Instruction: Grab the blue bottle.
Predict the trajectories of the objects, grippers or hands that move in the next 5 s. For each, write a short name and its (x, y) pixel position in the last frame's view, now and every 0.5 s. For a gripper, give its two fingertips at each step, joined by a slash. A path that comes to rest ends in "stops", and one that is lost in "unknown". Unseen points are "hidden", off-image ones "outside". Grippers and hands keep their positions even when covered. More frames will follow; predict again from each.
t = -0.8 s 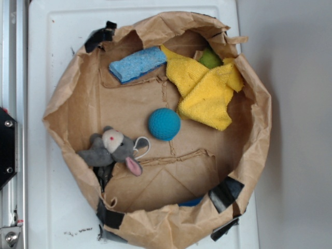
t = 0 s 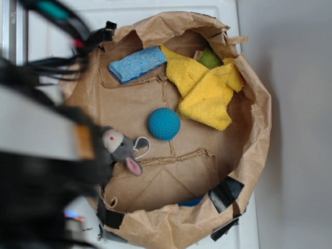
robot's right gripper: (68, 129)/(76, 220) (105, 134)/(116, 226) (134, 114)/(149, 187) (150, 96)/(159, 155) (165, 110)/(176, 162) (165, 150)/(177, 199) (176, 171)/(189, 220) (178, 172)/(191, 222) (179, 174)/(191, 224) (174, 189)/(184, 237) (179, 193)/(187, 241)

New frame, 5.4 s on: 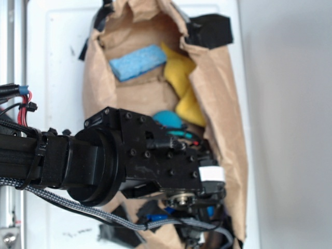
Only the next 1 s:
blue plastic bottle: (177, 216) (166, 207) (157, 192)
robot's right gripper: (181, 195)/(189, 242) (179, 201)/(186, 238) (173, 179)/(183, 217)

